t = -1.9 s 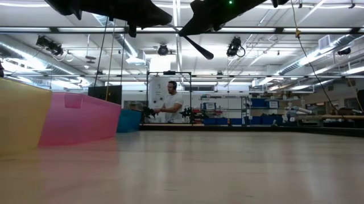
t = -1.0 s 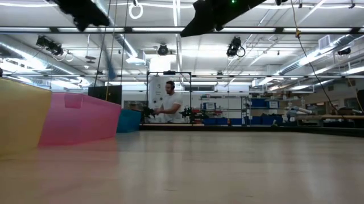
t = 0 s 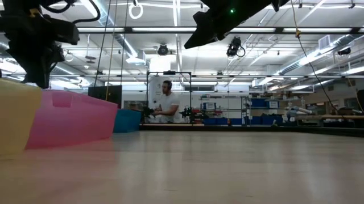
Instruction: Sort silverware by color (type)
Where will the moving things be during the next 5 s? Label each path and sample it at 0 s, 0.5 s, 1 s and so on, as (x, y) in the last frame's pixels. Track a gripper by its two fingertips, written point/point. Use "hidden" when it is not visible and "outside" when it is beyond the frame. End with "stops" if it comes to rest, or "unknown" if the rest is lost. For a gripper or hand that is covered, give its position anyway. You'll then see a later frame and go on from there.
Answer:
robot's left gripper: (43, 88)/(42, 87) (61, 82)/(54, 79) (88, 58)/(82, 52) (76, 9)/outside (72, 7)/outside (85, 40)/(77, 34) (85, 62)/(77, 58) (85, 62)/(77, 58) (85, 64)/(78, 57) (87, 58)/(80, 51) (85, 39)/(77, 31)
robot's right gripper: (185, 47)/(187, 46) (188, 52)/(189, 51) (193, 53)/(194, 53) (209, 14)/(209, 16) (253, 15)/(251, 18) (268, 28)/(266, 30) (275, 41)/(272, 42) (282, 68)/(278, 69) (283, 73)/(280, 74) (274, 69)/(272, 70) (290, 7)/(287, 9)

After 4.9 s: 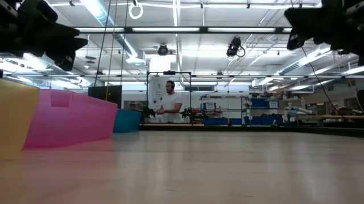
robot's right gripper: (286, 14)/(284, 16) outside outside stops

